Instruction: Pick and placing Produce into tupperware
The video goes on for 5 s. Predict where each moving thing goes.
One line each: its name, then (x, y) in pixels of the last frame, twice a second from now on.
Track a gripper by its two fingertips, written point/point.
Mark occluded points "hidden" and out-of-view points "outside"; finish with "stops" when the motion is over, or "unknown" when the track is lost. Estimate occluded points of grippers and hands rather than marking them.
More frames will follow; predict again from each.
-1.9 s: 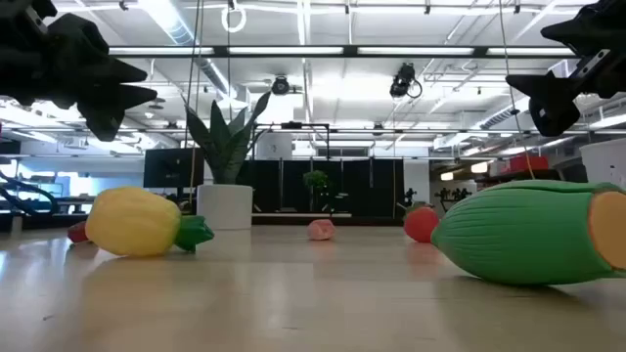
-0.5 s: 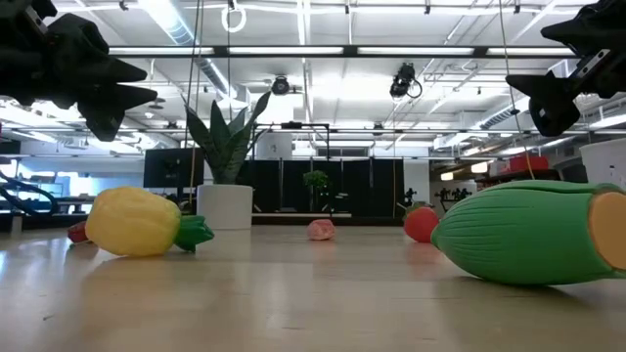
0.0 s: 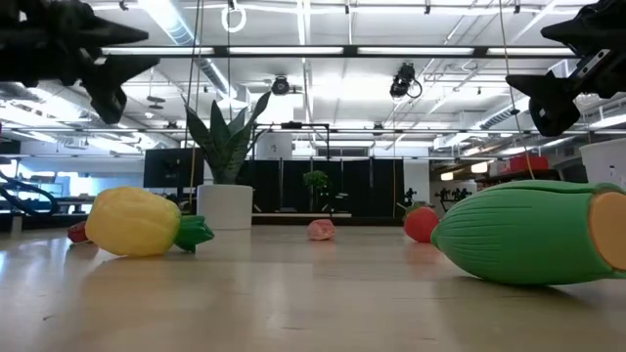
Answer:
robot's left gripper: (159, 58)/(149, 35) (161, 36)/(153, 15) (153, 5)/outside (155, 12)/outside stops
robot's right gripper: (541, 35)/(506, 81) (541, 35)/(506, 81) (512, 30)/(493, 77) (497, 36)/(489, 83) (493, 8)/(488, 49) (511, 95)/(545, 109) (524, 171)/(564, 170) (518, 214)/(558, 215) (514, 220)/(553, 224) (505, 201)/(536, 208) (545, 198)/(568, 204)

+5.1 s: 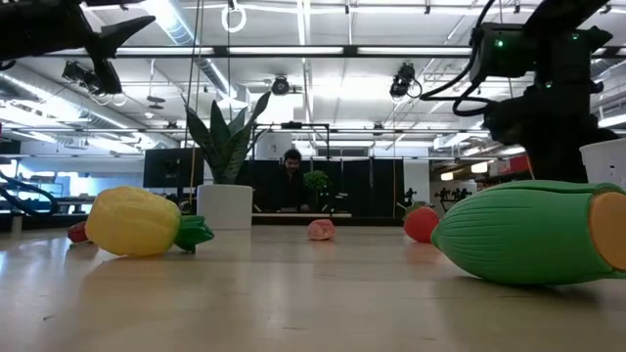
robot's right gripper: (548, 197)/(570, 204) (570, 213)/(588, 215) (568, 230)/(585, 230) (563, 235)/(578, 234) (562, 235)/(573, 234) (538, 220)/(538, 220) (494, 87)/(494, 87) outside outside outside outside

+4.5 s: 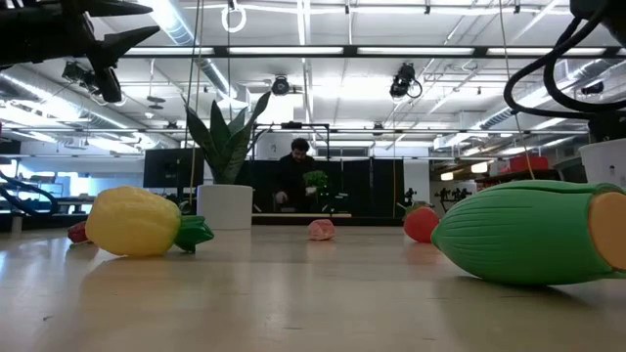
robot's left gripper: (161, 27)/(155, 9) (160, 23)/(154, 6) (159, 23)/(153, 5) (159, 23)/(154, 5) (160, 23)/(154, 6) (160, 23)/(154, 6) (160, 24)/(154, 6) (160, 24)/(154, 7) (160, 25)/(154, 7) (161, 27)/(155, 9) (165, 37)/(161, 21)
robot's right gripper: outside outside (498, 90)/(519, 102) (480, 176)/(503, 184) (480, 212)/(503, 217) (479, 221)/(501, 223) (475, 235)/(497, 236) (490, 243)/(499, 243) (459, 204)/(460, 204) (579, 75)/(579, 75) outside

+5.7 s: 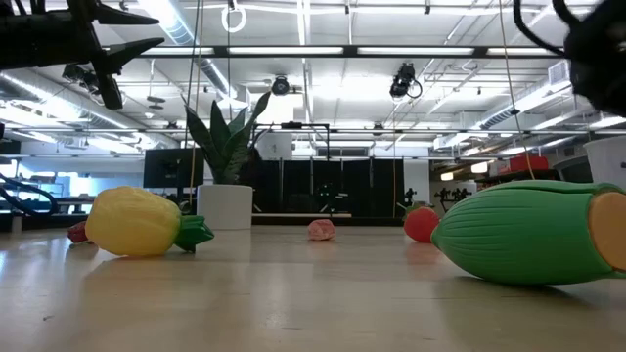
red toy tomato: (422, 224) (422, 224) (422, 224) (422, 224) (422, 224) (422, 223) (422, 222) (422, 220) (505, 157) (610, 78) hidden
robot's left gripper: (166, 38)/(161, 21) (166, 38)/(161, 21) (166, 38)/(161, 21) (166, 38)/(161, 21) (166, 39)/(162, 22) (166, 39)/(162, 22) (166, 39)/(162, 23) (166, 41)/(162, 25) (167, 43)/(163, 26) (168, 51)/(165, 35) (169, 56)/(166, 40)
robot's right gripper: outside (469, 37)/(479, 51) (425, 146)/(436, 154) (400, 196)/(415, 204) (395, 200)/(409, 208) (393, 200)/(407, 207) (386, 206)/(401, 211) (397, 218)/(398, 218) (384, 117)/(384, 117) (578, 88)/(578, 88) outside

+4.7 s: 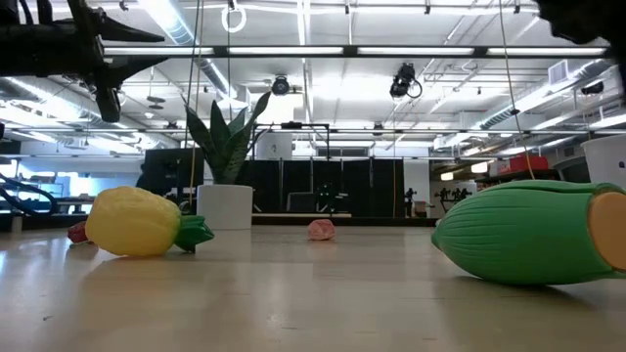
robot's left gripper: (169, 56)/(166, 40) (169, 56)/(166, 40) (169, 56)/(166, 39) (169, 52)/(167, 35) (112, 65)/(113, 55) (84, 147)/(95, 145) (110, 185)/(138, 181) (117, 213)/(146, 215) (112, 217)/(140, 220) (107, 227)/(131, 232) (114, 231)/(132, 235)
robot's right gripper: outside outside outside (477, 16)/(489, 29) (447, 52)/(458, 61) (437, 72)/(449, 79) stops

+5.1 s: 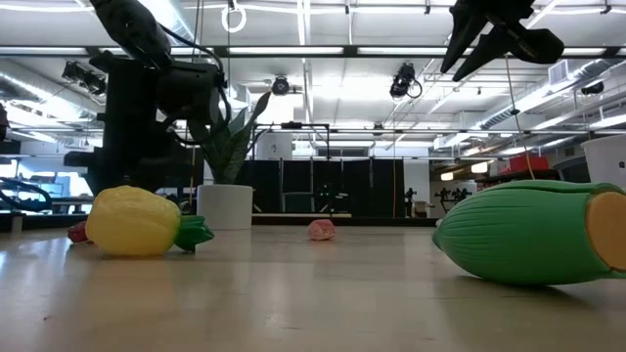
dark red toy fruit: hidden (246, 149) (375, 4) hidden (614, 127) hidden hidden hidden hidden hidden hidden
robot's left gripper: (117, 231)/(131, 234) (257, 148)/(260, 146) (387, 4)/outside outside outside outside (488, 74)/(503, 53) (282, 149)/(290, 146) (305, 203)/(312, 199) (324, 218)/(335, 213) (319, 230)/(331, 227)
robot's right gripper: (441, 73)/(452, 81) (439, 73)/(451, 81) (460, 64)/(471, 69) (469, 79)/(480, 81) (471, 81)/(481, 83) (471, 81)/(481, 82) (471, 82)/(481, 83) (473, 89)/(483, 91) stops

